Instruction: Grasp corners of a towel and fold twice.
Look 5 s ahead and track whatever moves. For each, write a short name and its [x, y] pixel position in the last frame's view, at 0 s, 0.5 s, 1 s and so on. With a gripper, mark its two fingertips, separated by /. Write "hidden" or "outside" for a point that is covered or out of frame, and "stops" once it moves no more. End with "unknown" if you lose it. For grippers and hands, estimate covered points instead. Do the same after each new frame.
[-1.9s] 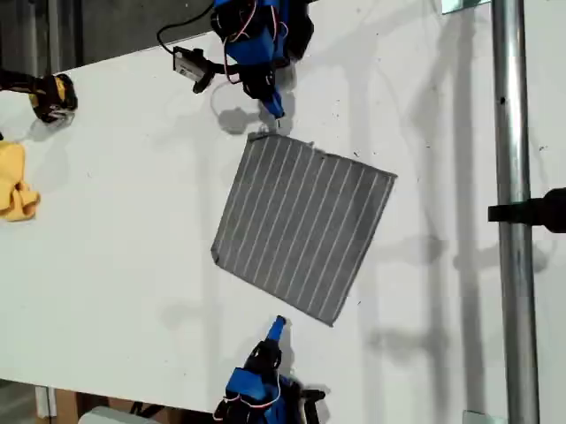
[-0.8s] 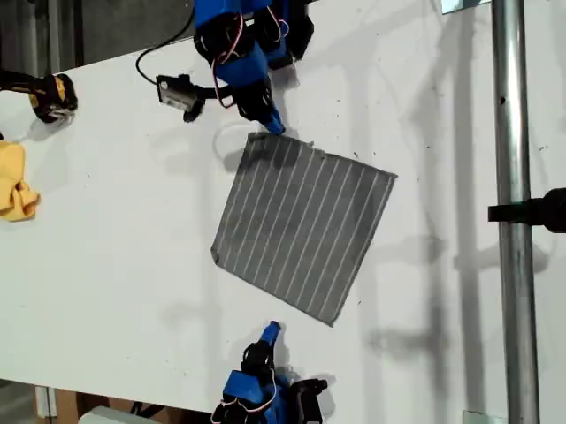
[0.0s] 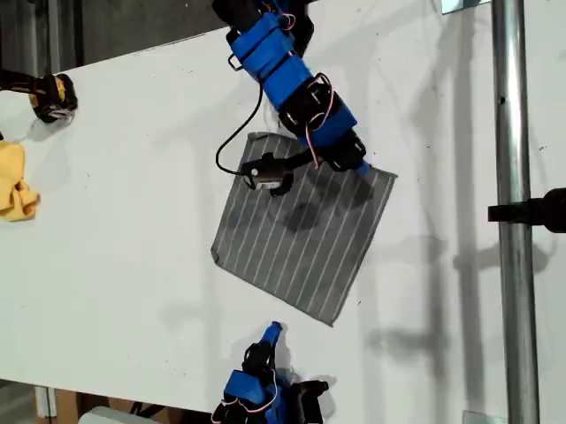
robot's left gripper: [277, 325]/[277, 324] [279, 326]/[279, 325] [280, 326]/[280, 325] [281, 326]/[281, 325] [281, 326]/[281, 326] [281, 326]/[281, 326] [279, 333]/[279, 333] [305, 307]/[306, 307] [312, 312]/[333, 311] [316, 309]/[343, 307] [319, 314]/[343, 309]
robot's right gripper: [366, 174]/[365, 173] [373, 184]/[372, 182] [378, 173]/[364, 152] [378, 177]/[365, 156] [375, 181]/[372, 176] [372, 177]/[371, 177] [368, 173]/[368, 172] [369, 176]/[369, 175] stops

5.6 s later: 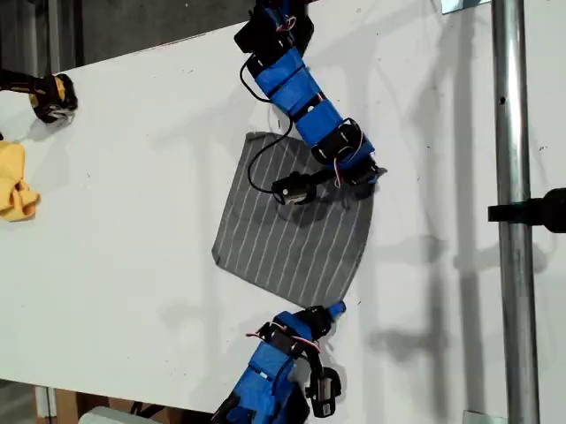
gray striped towel: [298, 223] [292, 218] [311, 226] [285, 222] [272, 220] [267, 219] stops
robot's left gripper: [315, 309]/[333, 304] [315, 307]/[316, 306] [344, 317]/[346, 316] [285, 298]/[287, 297] [231, 285]/[232, 284] [219, 277]/[220, 276] [238, 278]/[239, 277] [260, 287]/[261, 286] [255, 291]/[259, 287] [237, 312]/[245, 302] [239, 327]/[243, 316]
robot's right gripper: [371, 178]/[371, 178] [369, 179]/[369, 179] [382, 174]/[382, 173] [313, 177]/[313, 177] [253, 170]/[253, 169] [225, 154]/[225, 154] [253, 157]/[253, 156] [280, 156]/[279, 156] [273, 146]/[273, 145] [257, 129]/[251, 104] [253, 103]/[259, 83]

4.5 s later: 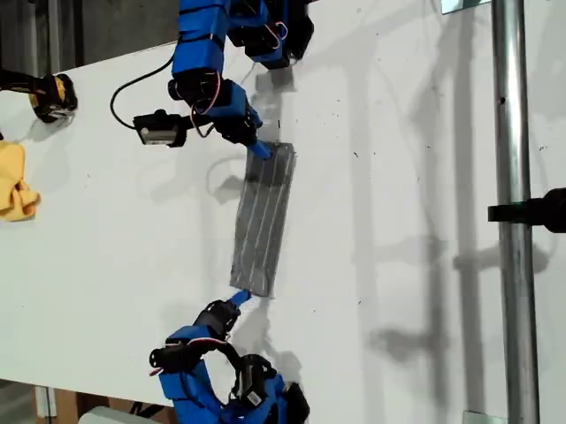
gray striped towel: [263, 218] [263, 218] [263, 218] [263, 218] [263, 218] [262, 216] [264, 199] [266, 189] [266, 192] [260, 207] [256, 213]
robot's left gripper: [237, 310]/[245, 300] [238, 327]/[242, 316] [263, 319]/[265, 315] [264, 319]/[265, 315] [264, 319]/[265, 315] stops
robot's right gripper: [258, 130]/[252, 106] [249, 104]/[254, 83] [287, 106]/[294, 81] [278, 123]/[283, 91] [269, 140]/[273, 108] [270, 162]/[272, 148] [263, 143]/[263, 142] [266, 113]/[266, 112] [247, 187]/[247, 186] [252, 225]/[252, 213] [217, 227]/[219, 221]

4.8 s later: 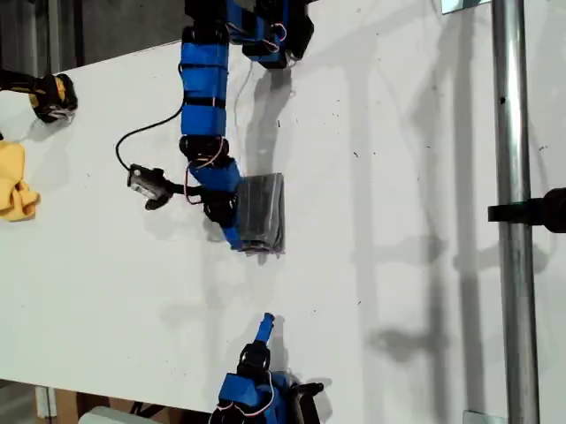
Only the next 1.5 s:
robot's left gripper: [268, 321]/[269, 317] [268, 319]/[270, 315] [275, 323]/[274, 318] [305, 335]/[310, 335]
robot's right gripper: [235, 241]/[237, 231] [221, 168]/[222, 167] [262, 122]/[263, 119] [275, 115]/[276, 109]

